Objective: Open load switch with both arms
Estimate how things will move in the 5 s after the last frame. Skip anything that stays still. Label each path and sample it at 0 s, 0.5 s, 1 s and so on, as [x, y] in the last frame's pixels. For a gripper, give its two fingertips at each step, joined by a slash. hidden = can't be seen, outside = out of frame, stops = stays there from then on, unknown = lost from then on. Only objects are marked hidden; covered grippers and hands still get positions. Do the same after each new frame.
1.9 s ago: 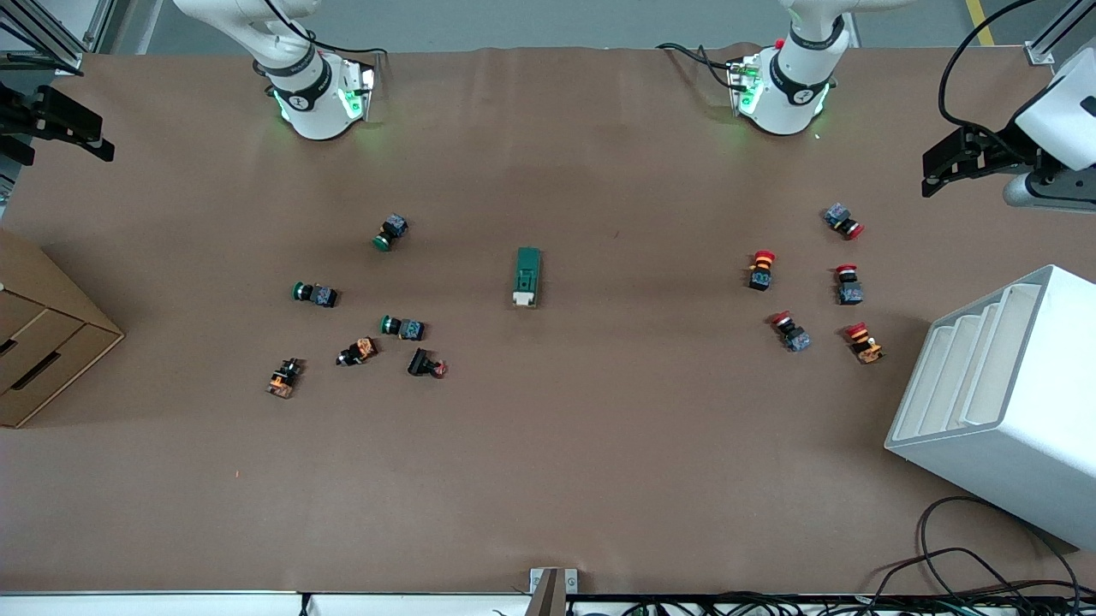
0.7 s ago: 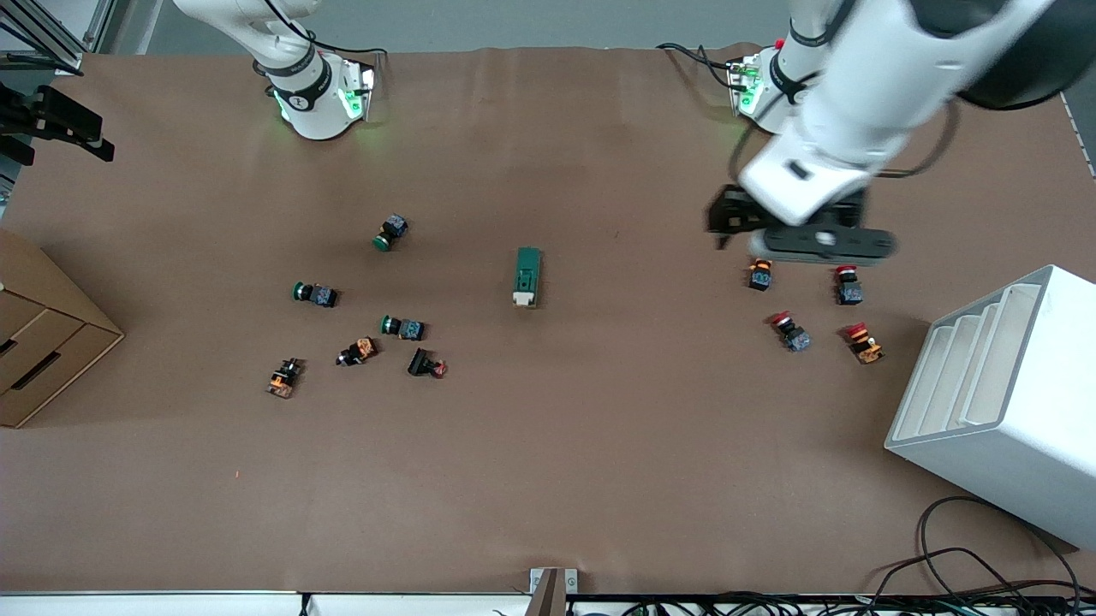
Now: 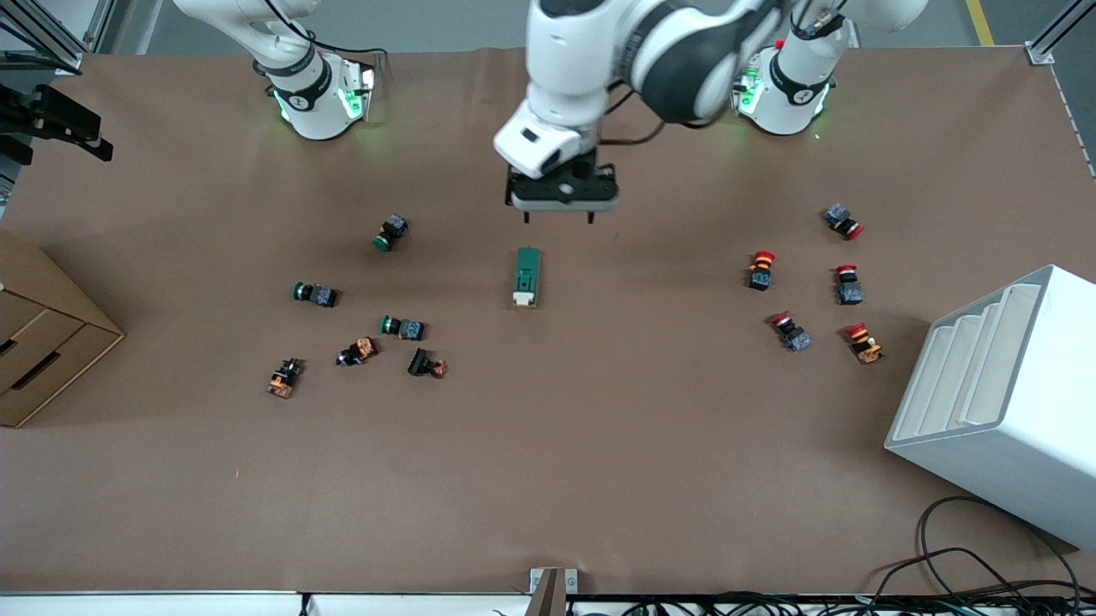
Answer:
robot's left gripper: [527, 218]/[586, 218] [495, 212]/[547, 213] [502, 236]/[546, 239] [513, 251]/[553, 257] stops
robot's right gripper: [33, 158]/[108, 154] [63, 206]/[132, 204] [113, 267]/[173, 269] [264, 270]/[312, 297] [377, 273]/[408, 315] [474, 278]/[480, 324] [513, 277]/[516, 321] [519, 270]/[522, 313] [518, 261]/[523, 304] [523, 249]/[529, 292] [517, 239]/[526, 282]

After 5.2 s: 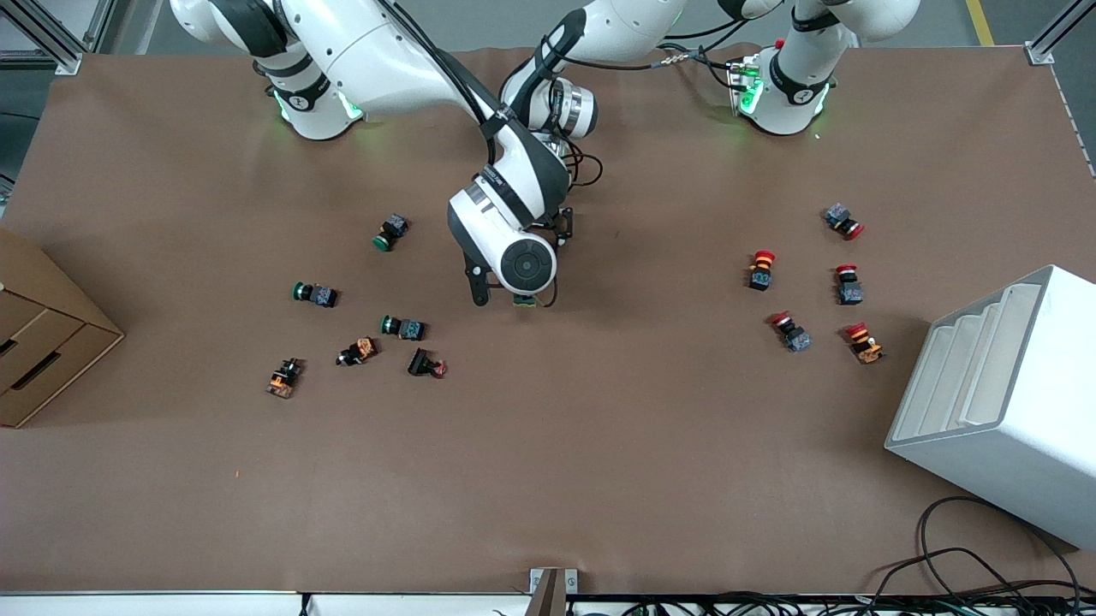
robot's left gripper: [513, 253]/[554, 258] [513, 253]/[554, 258] [513, 253]/[554, 258] [513, 253]/[554, 258] [511, 254]/[552, 259] [511, 255]/[552, 259] [513, 254]/[555, 254] [504, 248]/[548, 246] [513, 250]/[562, 237] [594, 280]/[646, 257] [703, 298]/[766, 279]
robot's right gripper: [516, 234]/[525, 277] [512, 224]/[523, 267] [513, 222]/[525, 265] [514, 222]/[525, 264] [514, 222]/[525, 264] [514, 222]/[526, 264] [493, 246]/[513, 289] [375, 296]/[410, 335] [233, 327]/[284, 350] [114, 314]/[174, 318] [62, 291]/[127, 296]

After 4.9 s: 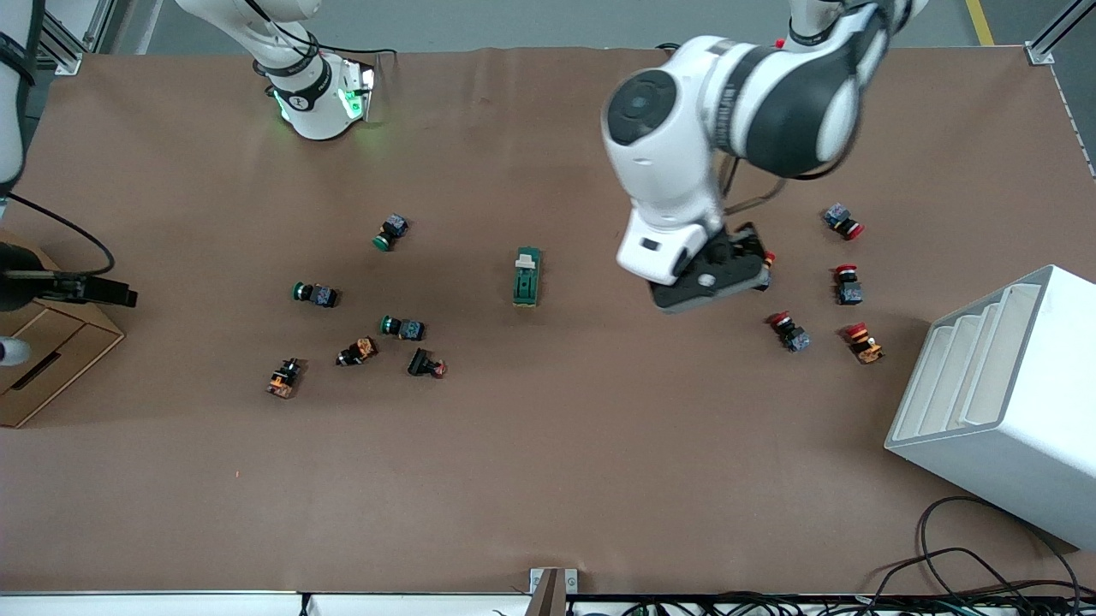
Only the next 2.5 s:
robot's left gripper: [681, 298]/[743, 277] [773, 284]/[847, 274] [886, 207]/[968, 210] [906, 162]/[984, 166] [903, 154]/[979, 158] [913, 155]/[988, 159]
robot's right gripper: [69, 295]/[132, 300] [70, 275]/[136, 278] [63, 240]/[131, 242] [50, 185]/[121, 186] [43, 161]/[115, 162] [41, 166]/[113, 167]

